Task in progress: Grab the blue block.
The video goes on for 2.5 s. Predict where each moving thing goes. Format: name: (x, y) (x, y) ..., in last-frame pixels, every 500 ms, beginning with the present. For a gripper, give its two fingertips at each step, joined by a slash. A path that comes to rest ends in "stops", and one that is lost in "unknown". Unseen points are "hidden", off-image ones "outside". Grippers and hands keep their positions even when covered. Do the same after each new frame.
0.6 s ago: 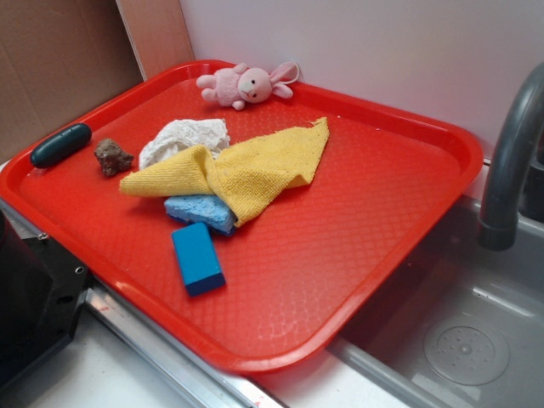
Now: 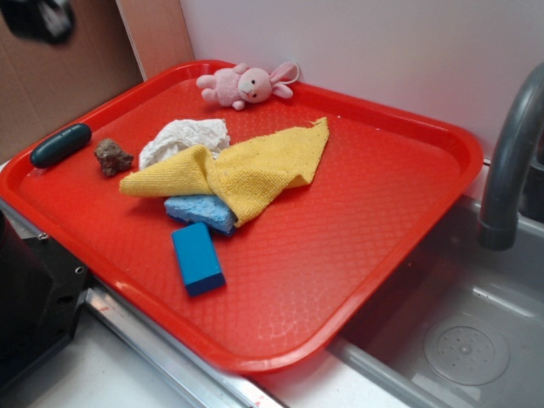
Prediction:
blue rectangular block: (198, 258) (198, 258) (194, 243) (184, 205) (173, 167) (165, 136)
light blue sponge: (202, 208) (202, 208) (204, 206) (208, 202) (211, 197) (214, 193)
robot's right gripper: (6, 42)/(63, 61) (98, 173)/(184, 162) (167, 238)/(243, 223) (175, 292)/(247, 283) (187, 280)/(242, 282) (149, 116)/(188, 136)

